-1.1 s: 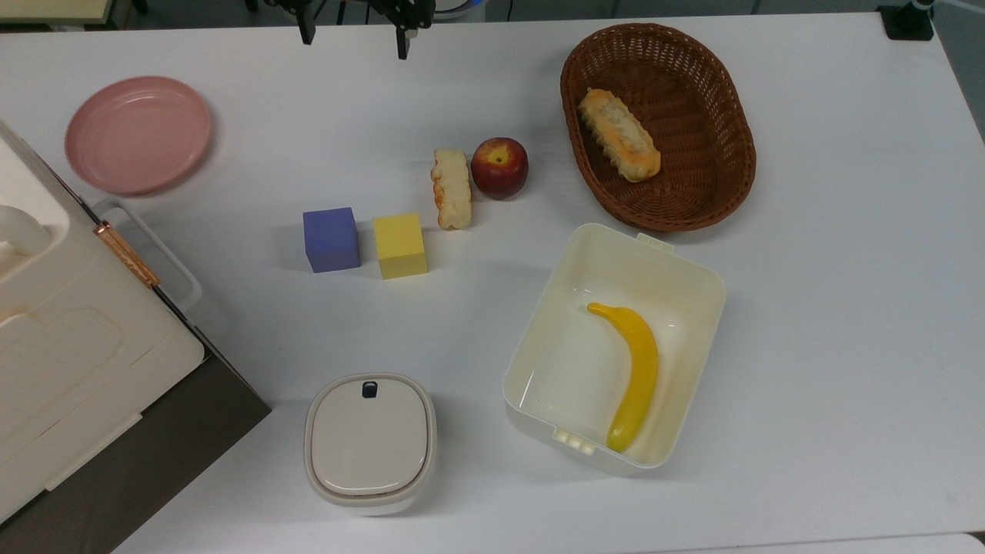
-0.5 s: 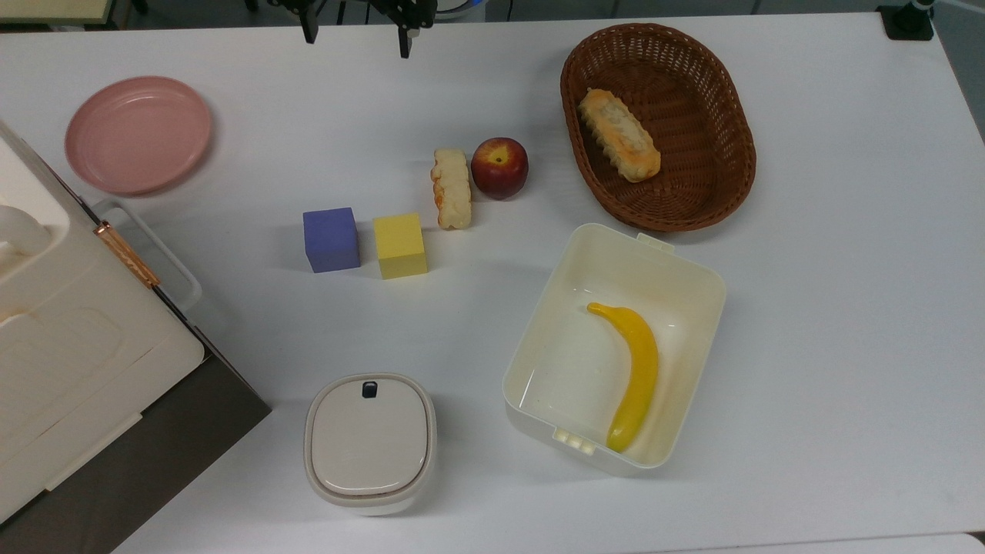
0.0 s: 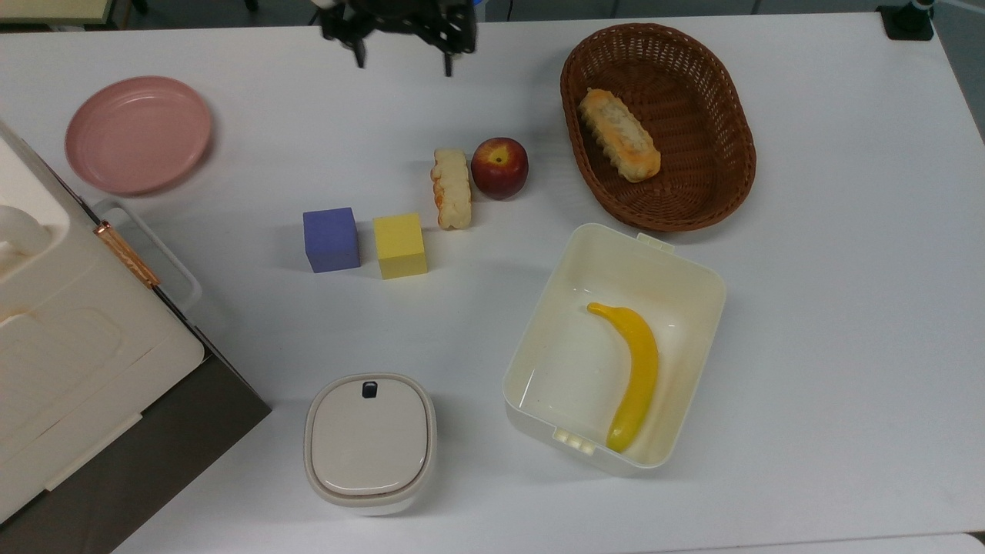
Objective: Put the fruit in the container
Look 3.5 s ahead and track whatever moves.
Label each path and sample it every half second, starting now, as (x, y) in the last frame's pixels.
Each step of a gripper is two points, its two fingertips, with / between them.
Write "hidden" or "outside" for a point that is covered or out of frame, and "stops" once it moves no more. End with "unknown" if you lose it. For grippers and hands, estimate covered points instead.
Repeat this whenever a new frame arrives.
red apple: (499, 168) (499, 168) (499, 168) (505, 167) (525, 166) (607, 247) (554, 359) (539, 397)
yellow banana: (639, 369) (639, 369) (639, 369) (639, 369) (639, 369) (638, 369) (627, 369) (603, 371)
gripper: (373, 64)/(452, 71) (445, 111)/(515, 110) (473, 154)/(536, 151) (481, 157)/(533, 154) (492, 148)/(554, 144) (577, 230)/(646, 220) (590, 254)/(672, 241) (447, 181)/(532, 184)

